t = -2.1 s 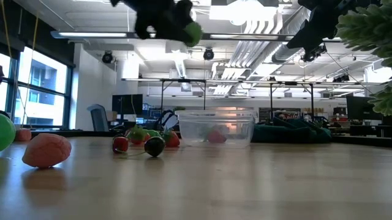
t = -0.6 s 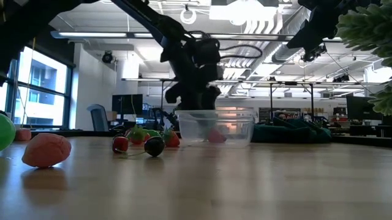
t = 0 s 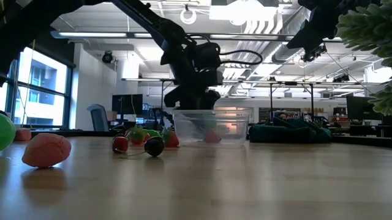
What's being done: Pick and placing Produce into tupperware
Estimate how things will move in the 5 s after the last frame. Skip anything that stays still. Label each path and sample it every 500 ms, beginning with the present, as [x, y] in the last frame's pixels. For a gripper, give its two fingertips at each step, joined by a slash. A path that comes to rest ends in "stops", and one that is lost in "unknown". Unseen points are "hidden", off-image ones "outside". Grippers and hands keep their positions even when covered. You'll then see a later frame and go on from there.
robot's left gripper: [213, 127]/[204, 130] [215, 128]/[203, 131] [216, 115]/[203, 117] [187, 91]/[170, 85] [140, 73]/[122, 58] [109, 54]/[81, 39] [58, 77]/[14, 66] [48, 79]/outside [29, 66]/outside [22, 98]/outside [19, 120]/outside

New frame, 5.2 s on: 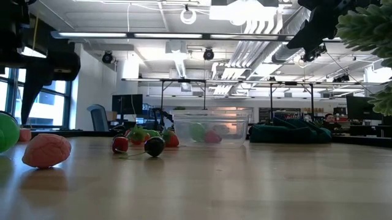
large green lime: [2, 133] [2, 132] [1, 132] [2, 132] [3, 133] [3, 133] [3, 132] [15, 124] [74, 83] [125, 84] [174, 94]
robot's left gripper: [19, 124]/outside [13, 139]/outside [11, 141]/outside [18, 145]/outside [25, 145]/outside [21, 146]/outside [14, 147]/outside [19, 145]/outside [87, 101]/[48, 110] outside/[178, 3] [211, 65]/[205, 67]

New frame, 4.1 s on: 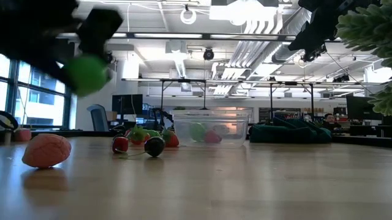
large green lime: [85, 75] [135, 86] [184, 96] [203, 109] [202, 121] [201, 122] [200, 123] [199, 123] [199, 123] [198, 128] [197, 133]
robot's left gripper: [112, 77]/[82, 86] outside/[188, 1] [213, 81]/[207, 82] [213, 117]/[206, 119] [215, 123]/[205, 125] [213, 124]/[203, 127] [210, 126]/[200, 128] [209, 126]/[198, 129] [209, 126]/[198, 129] [210, 126]/[199, 130] [212, 123]/[196, 127]

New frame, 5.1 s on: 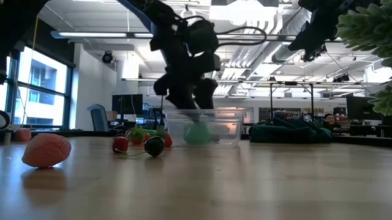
robot's left gripper: [213, 118]/[198, 121] [182, 87]/[166, 73] [154, 86]/[139, 78] [158, 93]/[149, 91] [142, 115]/[132, 115] [143, 115]/[134, 114] [136, 129]/[127, 131] [137, 130]/[129, 131] [134, 134]/[127, 137] [135, 134]/[130, 136] [127, 135]/[129, 136]

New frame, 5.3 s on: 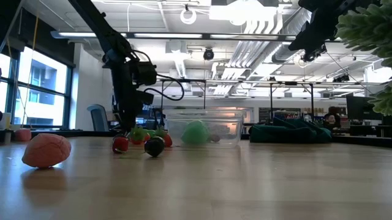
red strawberry: [130, 134] [130, 134] [130, 134] [138, 128] [150, 116] [162, 105] [187, 102] [198, 112] hidden hidden hidden
robot's left gripper: [128, 135]/[131, 136] [131, 139]/[134, 140] [131, 139]/[133, 140] [131, 139]/[133, 140] [137, 131]/[138, 131] [166, 106]/[166, 104] [205, 84]/[202, 82] [204, 112]/[200, 113] [196, 119]/[190, 119] [196, 119]/[189, 119] [188, 115]/[178, 114]

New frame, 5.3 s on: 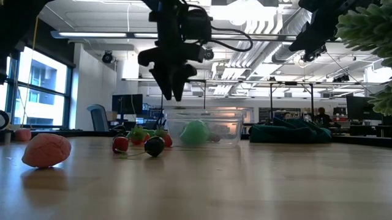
green pea pod: [149, 134] [149, 134] [149, 134] [149, 134] [149, 134] [149, 134] [149, 134] [149, 134] [149, 134] [149, 134] [153, 123]
robot's left gripper: [177, 101]/[168, 100] [156, 114]/[153, 114] [151, 127]/[147, 125] [149, 133]/[145, 131] [148, 138]/[145, 137] [150, 137]/[147, 138] [148, 136]/[145, 138] [152, 136]/[144, 138] [152, 136]/[146, 137] [152, 136]/[146, 137] [157, 124]/[152, 124]

